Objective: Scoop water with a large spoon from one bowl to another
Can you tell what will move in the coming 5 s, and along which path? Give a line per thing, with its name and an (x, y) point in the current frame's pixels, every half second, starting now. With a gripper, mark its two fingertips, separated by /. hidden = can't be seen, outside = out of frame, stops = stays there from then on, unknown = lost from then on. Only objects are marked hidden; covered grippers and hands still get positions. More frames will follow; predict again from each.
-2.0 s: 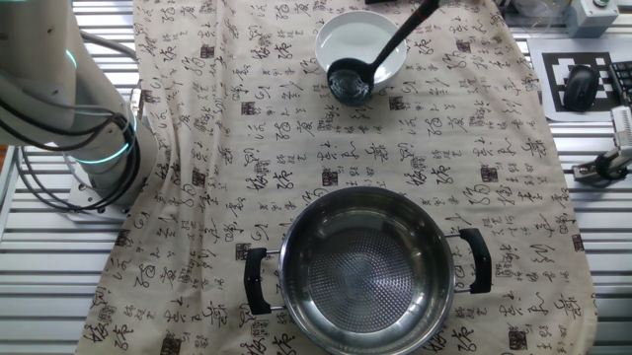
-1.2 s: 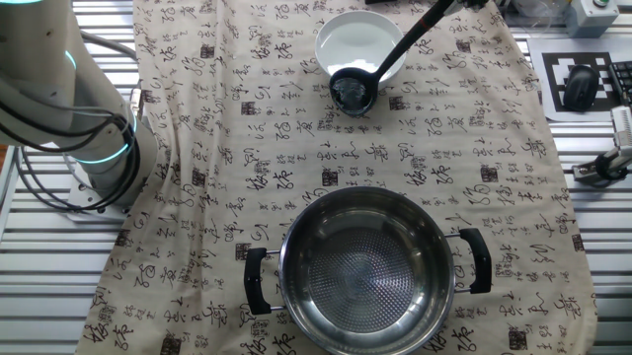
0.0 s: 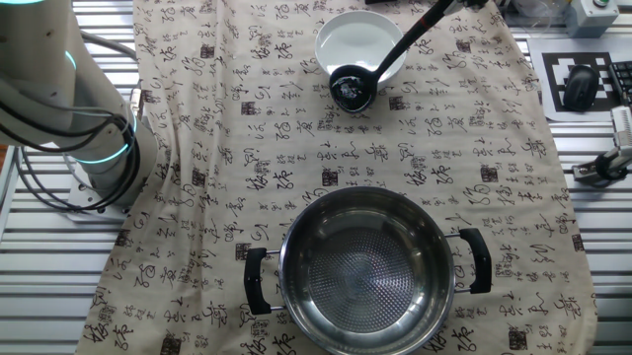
black ladle: (385, 60) (385, 60) (385, 60) (385, 60) (385, 62) (386, 68) (386, 74) (387, 81) (387, 87) (389, 95) (392, 102)
gripper: (437, 2)/(444, 13) (437, 2)/(443, 13) (437, 3)/(443, 14) (436, 3)/(443, 14) (436, 5)/(443, 16) (436, 10)/(443, 21) (435, 16)/(443, 27) (436, 24)/(444, 35) (435, 31)/(443, 42) (438, 39)/(446, 50) (441, 44)/(450, 55)

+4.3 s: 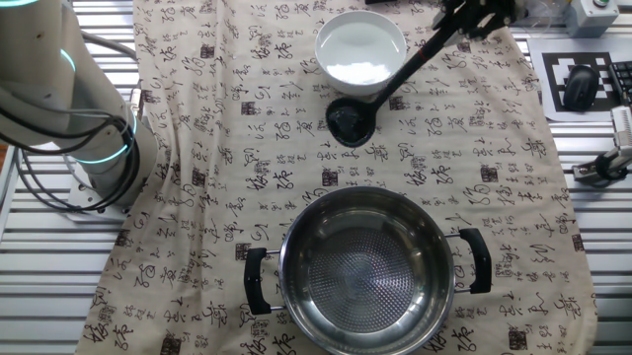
black ladle: (388, 92) (391, 99) (395, 106) (396, 113) (399, 118) stops
gripper: (436, 35)/(444, 46) (439, 42)/(447, 53) (444, 46)/(453, 57) (446, 52)/(455, 63) (447, 59)/(457, 70) (448, 66)/(457, 77) stops

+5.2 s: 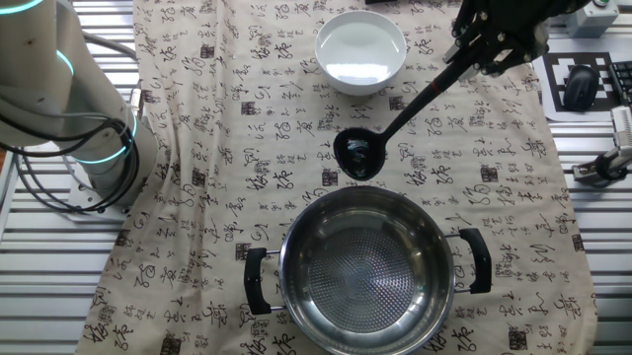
black ladle: (401, 123) (401, 127) (400, 139) (399, 151) (398, 156) (398, 155) (399, 156) (402, 164) (406, 172) (409, 179) (408, 180)
gripper: (449, 66)/(458, 77) (449, 72)/(458, 83) (446, 86)/(455, 97) (444, 99)/(454, 110) (443, 100)/(453, 111) (445, 99)/(454, 111) (444, 101)/(454, 112) (452, 112)/(461, 123) (455, 118)/(465, 130) (454, 132)/(464, 144) (453, 135)/(463, 146)

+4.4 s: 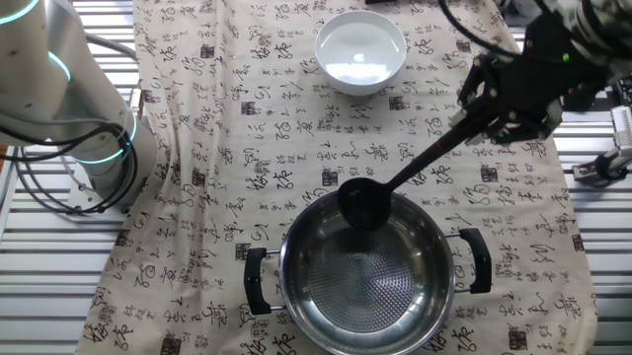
black ladle: (409, 178) (408, 180) (407, 182) (408, 183) (413, 180) (412, 180) (413, 183) (414, 183) (414, 184) (416, 187) (421, 198)
gripper: (455, 129)/(465, 141) (453, 135)/(463, 146) (451, 138)/(461, 149) (452, 141)/(462, 152) (460, 140)/(470, 151) (459, 140)/(469, 152) (460, 143)/(470, 154) (460, 143)/(470, 154) (460, 143)/(469, 155) (461, 149)/(471, 161) (468, 165)/(478, 176)

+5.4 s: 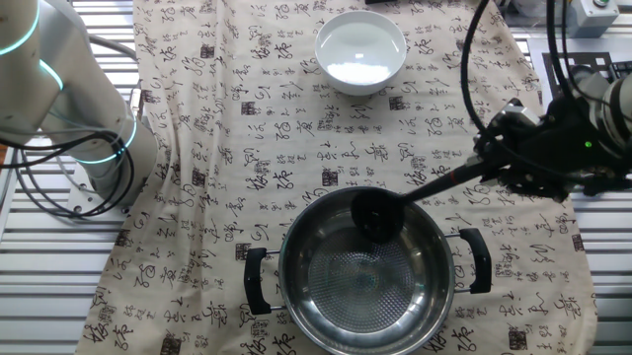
gripper: (470, 166)/(479, 178) (466, 170)/(476, 181) (465, 170)/(475, 182) (466, 170)/(476, 182) (466, 170)/(476, 182) (467, 169)/(477, 181) (467, 168)/(477, 180) (466, 168)/(475, 181) (468, 172)/(477, 185) (469, 181)/(478, 193) (471, 188)/(481, 200)

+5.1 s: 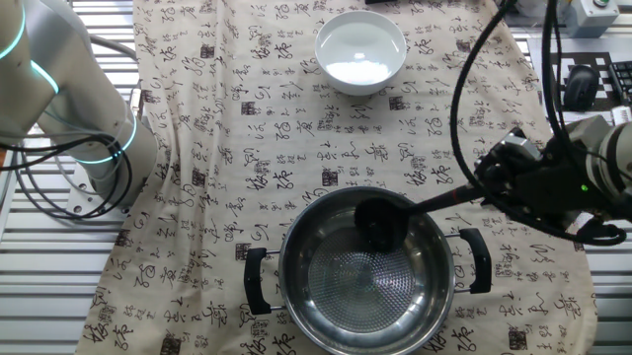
black ladle: (425, 212) (423, 225) (423, 226) (423, 227) (423, 219) (424, 214) (424, 212) (424, 213) (423, 216) stops

